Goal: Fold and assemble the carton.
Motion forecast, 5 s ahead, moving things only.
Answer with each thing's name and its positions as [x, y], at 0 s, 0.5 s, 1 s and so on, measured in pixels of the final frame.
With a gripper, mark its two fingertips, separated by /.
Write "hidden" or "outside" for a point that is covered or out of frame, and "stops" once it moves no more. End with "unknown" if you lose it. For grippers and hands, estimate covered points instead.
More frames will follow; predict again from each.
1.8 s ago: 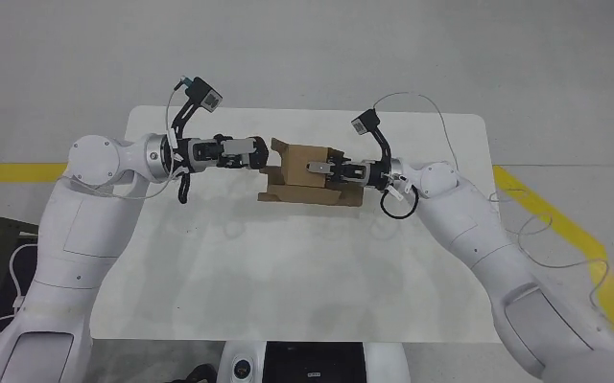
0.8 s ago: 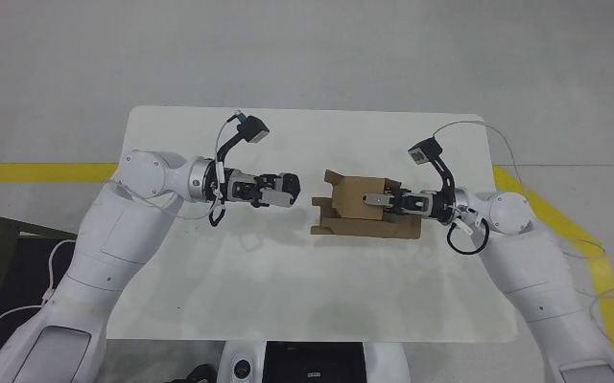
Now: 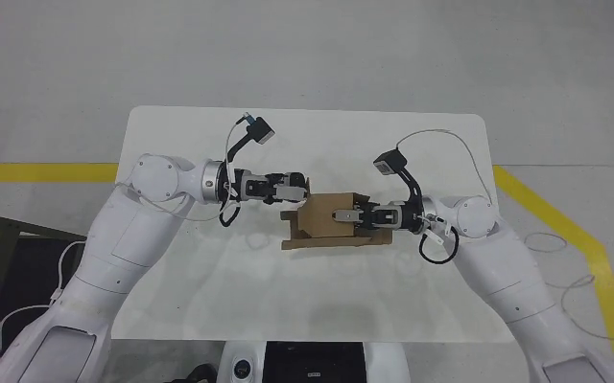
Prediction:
brown cardboard carton: [332, 220] [318, 225] [319, 217] [324, 191] [334, 170] [326, 164] [321, 162] [318, 164] [326, 161] [340, 170] [342, 181]
robot's left gripper: [305, 188]/[305, 195] [305, 185]/[304, 193] [298, 179]/[298, 186] [296, 179]/[295, 187] [297, 185]/[295, 193] [303, 193]/[300, 201] [304, 193]/[302, 200] [303, 190]/[299, 197] [289, 174]/[284, 181] [258, 156]/[265, 160] [261, 174]/[279, 184]
robot's right gripper: [332, 216]/[332, 216] [317, 220]/[317, 220] [320, 210]/[320, 210] [325, 183]/[325, 183] [334, 160]/[333, 160] [330, 151]/[330, 151] [317, 158]/[317, 158] [314, 162]/[314, 162] [326, 157]/[326, 157] [344, 166]/[344, 166] [346, 179]/[346, 179]

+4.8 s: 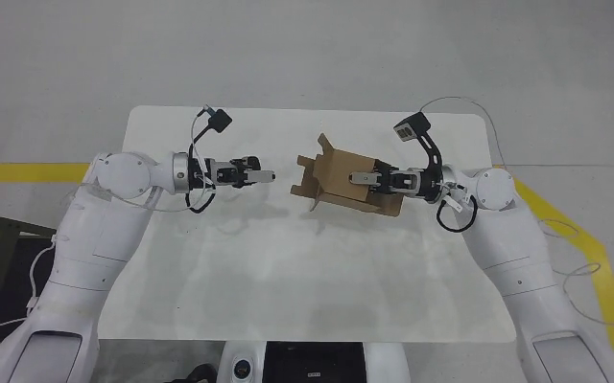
brown cardboard carton: [345, 180] [337, 183] [330, 186] [327, 187] [320, 189] [335, 166] [338, 155] [326, 163] [317, 174] stops
robot's left gripper: [260, 170]/[274, 177] [267, 178]/[285, 190] [273, 177]/[291, 191] [276, 174]/[293, 188] [277, 175]/[295, 189] [269, 170]/[286, 183] [275, 178]/[292, 193] [270, 169]/[289, 178] [270, 164]/[288, 170] [273, 168]/[291, 175] [276, 172]/[293, 180]
robot's right gripper: [348, 178]/[348, 178] [344, 179]/[344, 179] [333, 185]/[333, 185] [324, 188]/[324, 188] [319, 191]/[319, 191] [340, 165]/[339, 165] [338, 150]/[338, 150] [325, 160]/[325, 160] [314, 175]/[314, 175] stops

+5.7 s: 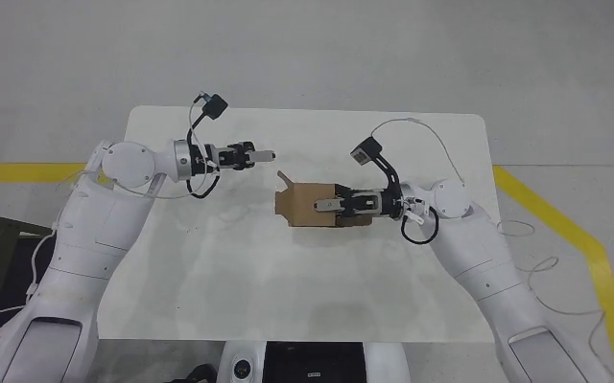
brown cardboard carton: [317, 205] [313, 200] [310, 195] [306, 191] [303, 190] [307, 187] [318, 176] [319, 178] [319, 179] [315, 178] [313, 178]
robot's left gripper: [255, 154]/[274, 156] [263, 161]/[283, 165] [262, 168]/[279, 172] [264, 171]/[282, 176] [267, 172]/[285, 178] [266, 172]/[284, 178] [254, 159]/[272, 162] [258, 158]/[280, 169] [250, 156]/[278, 158] stops
robot's right gripper: [314, 206]/[314, 206] [305, 211]/[305, 211] [315, 189]/[314, 189] [303, 191]/[303, 191] [299, 191]/[299, 191] [301, 191]/[301, 191] [319, 174]/[319, 174] [320, 177]/[320, 177] [317, 178]/[317, 178] [312, 177]/[312, 177] [307, 177]/[307, 177]

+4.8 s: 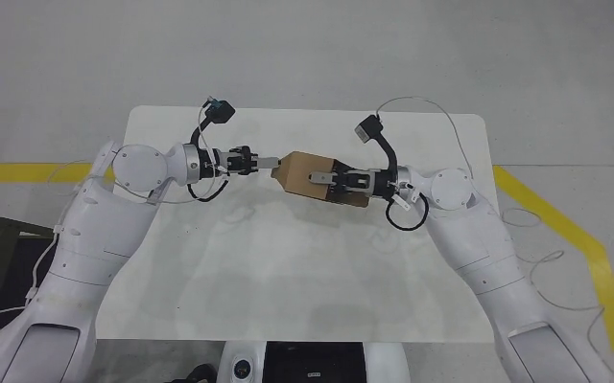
brown cardboard carton: [314, 178] [312, 178] [312, 178] [313, 177] [310, 178] [307, 179] [305, 180] [305, 180] [304, 181] stops
robot's left gripper: [251, 159]/[280, 163] [253, 160]/[282, 164] [260, 164]/[285, 169] [264, 173]/[286, 178] [259, 169]/[279, 172] [265, 168]/[281, 170] [267, 170]/[283, 173] [270, 172]/[286, 176] [266, 169]/[281, 172] [270, 167]/[283, 169] [273, 169]/[285, 172]
robot's right gripper: [308, 177]/[308, 177] [305, 176]/[305, 176] [303, 175]/[303, 176] [305, 172]/[305, 172] [307, 179]/[307, 179] [301, 179]/[301, 179] [300, 179]/[299, 179] [302, 180]/[301, 180] [300, 180]/[300, 180] [297, 184]/[297, 184] [297, 184]/[297, 184]

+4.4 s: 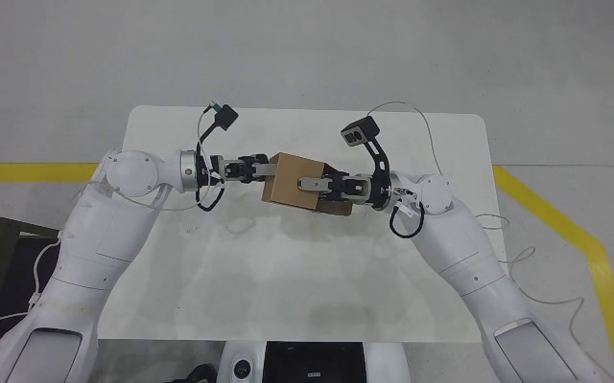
brown cardboard carton: [301, 184] [302, 184] [302, 185] [304, 186] [307, 187] [310, 189] [322, 198] [328, 208] stops
robot's left gripper: [269, 168]/[282, 169] [273, 169]/[285, 172] [272, 169]/[285, 172] [271, 172]/[282, 175] [276, 175]/[286, 180] [267, 171]/[279, 175] [250, 156]/[265, 175] [242, 151]/[262, 181] [238, 143]/[263, 194] [245, 155]/[270, 217] [261, 168]/[284, 232]
robot's right gripper: [297, 184]/[297, 184] [297, 184]/[297, 184] [299, 184]/[298, 184] [305, 189]/[305, 189] [302, 191]/[302, 191] [308, 189]/[308, 189] [322, 198]/[321, 198] [317, 203]/[317, 205] [326, 196]/[326, 204] [353, 187]/[348, 193] [363, 196]/[352, 200]

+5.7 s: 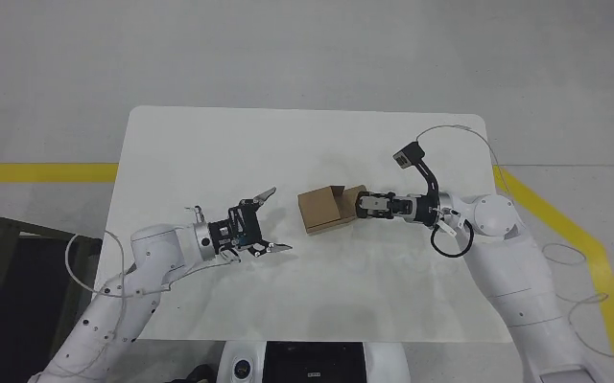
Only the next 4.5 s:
robot's left gripper: [273, 186]/[291, 249] [293, 183]/[316, 240] [290, 160]/[311, 215] [296, 168]/[300, 228] [297, 165]/[303, 224] [298, 173]/[299, 232] [306, 172]/[309, 231] [317, 165]/[317, 224] [320, 168]/[317, 225] [322, 166]/[318, 224]
robot's right gripper: [362, 203]/[352, 203] [367, 206]/[355, 206] [373, 206]/[359, 207] [367, 208]/[355, 211] [351, 204]/[345, 214] [352, 192]/[345, 200] [355, 191]/[348, 200] [364, 196]/[356, 203] [366, 191]/[361, 197] [352, 191]/[345, 197]

